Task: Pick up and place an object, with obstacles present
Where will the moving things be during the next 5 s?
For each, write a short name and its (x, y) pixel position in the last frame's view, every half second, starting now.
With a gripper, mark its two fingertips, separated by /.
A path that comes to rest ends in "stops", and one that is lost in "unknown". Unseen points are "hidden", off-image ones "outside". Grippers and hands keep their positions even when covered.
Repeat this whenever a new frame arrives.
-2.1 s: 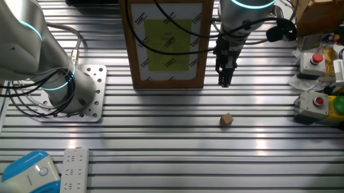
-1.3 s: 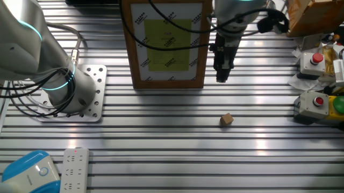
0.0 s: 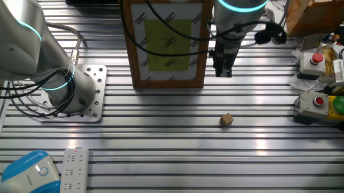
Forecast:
gripper: (219, 75)/(219, 75) (218, 83)/(218, 83) (224, 93)/(224, 93) (229, 103)/(229, 103) (231, 105)/(231, 107) (232, 103)/(235, 114) (233, 106)/(236, 117) stops

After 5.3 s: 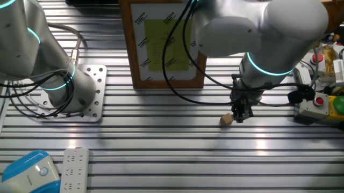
gripper: (234, 106)/(235, 117) (234, 106)/(236, 117) (233, 104)/(237, 120) (234, 107)/(235, 117) (235, 112)/(235, 112) (235, 112)/(235, 112) (234, 114)/(234, 114) (233, 114)/(233, 114) (232, 116)/(232, 116) (232, 116)/(232, 116) (231, 112)/(232, 121)

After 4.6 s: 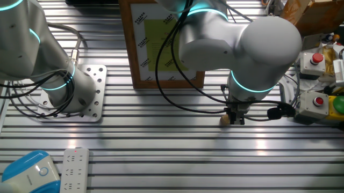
small wooden cube: (226, 120) (226, 120) (226, 120) (226, 120) (226, 120) (226, 120) (226, 120) (226, 120) (228, 119) (231, 119) (234, 116)
gripper: (232, 116)/(232, 116) (231, 112)/(232, 121) (230, 112)/(232, 123) (230, 115)/(232, 125) (230, 112)/(232, 128) (230, 113)/(232, 128) (230, 115)/(231, 126) (230, 116)/(230, 125) (232, 116)/(232, 125) (235, 115)/(235, 123) (238, 112)/(238, 121)

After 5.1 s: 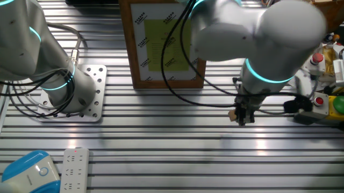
small wooden cube: (234, 115) (240, 110) (245, 102) (250, 94) (255, 87) (260, 81) (264, 77) stops
gripper: (239, 111)/(240, 120) (245, 105)/(245, 114) (251, 98)/(251, 106) (255, 91)/(255, 99) (260, 83)/(260, 91) (264, 78)/(264, 86) (270, 72)/(270, 80) stops

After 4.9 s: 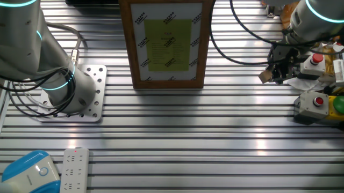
small wooden cube: (265, 77) (265, 72) (265, 61) (262, 49) (254, 38) (248, 31) (244, 26) stops
gripper: (269, 72)/(271, 80) (268, 70)/(271, 78) (269, 54)/(271, 62) (263, 42)/(264, 50) (257, 33)/(258, 40) (250, 27)/(250, 34) (247, 24)/(247, 30) stops

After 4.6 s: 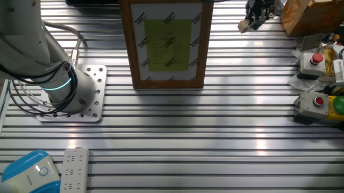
small wooden cube: (244, 26) (244, 24) (245, 23) (240, 15) (236, 9) hidden hidden hidden hidden hidden hidden
gripper: (246, 23)/(248, 30) (246, 23)/(248, 30) (247, 18)/(248, 25) (243, 9)/(244, 16) (229, 3)/(230, 9) (218, 2)/(219, 8) outside/(215, 4) stops

